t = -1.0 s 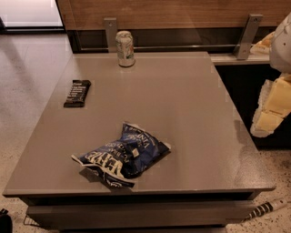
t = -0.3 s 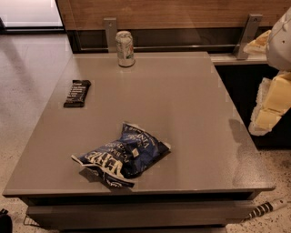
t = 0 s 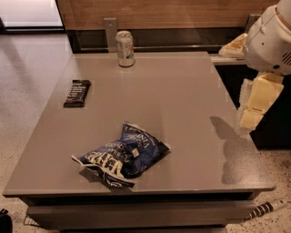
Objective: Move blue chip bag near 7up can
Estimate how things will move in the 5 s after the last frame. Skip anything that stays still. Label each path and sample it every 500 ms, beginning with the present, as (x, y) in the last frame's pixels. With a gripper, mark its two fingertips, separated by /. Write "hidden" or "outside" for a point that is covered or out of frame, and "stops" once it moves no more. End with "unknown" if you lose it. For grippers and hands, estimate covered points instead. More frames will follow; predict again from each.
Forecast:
blue chip bag: (123, 156) (123, 156) (123, 156) (123, 156) (123, 156) (123, 156) (123, 156) (119, 155) (117, 152) (117, 151) (117, 149)
robot gripper: (219, 53)/(241, 132) (188, 63)/(217, 144) (160, 80)/(194, 162) (153, 81)/(189, 161) (135, 86)/(173, 160) (120, 97)/(158, 168) (107, 109)/(142, 179) (96, 133)/(117, 176) (95, 147)/(104, 170) (95, 146)/(104, 167) (95, 146)/(104, 164)

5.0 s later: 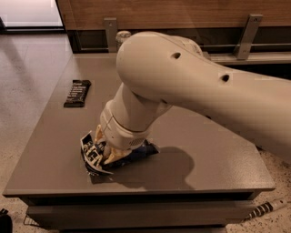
blue chip bag: (117, 149) (134, 123) (151, 98) (166, 72) (171, 51) (174, 37) (175, 30) (174, 23) (174, 22) (171, 27) (170, 30)
robot gripper: (95, 146)/(104, 164) (113, 118)/(121, 136) (130, 90)/(138, 109) (145, 64)/(153, 82) (151, 43)/(159, 60) (154, 29)/(162, 45) (156, 23)/(163, 39) (157, 17)/(164, 31) (156, 16)/(163, 30) (154, 21)/(160, 34) (154, 23)/(160, 37)

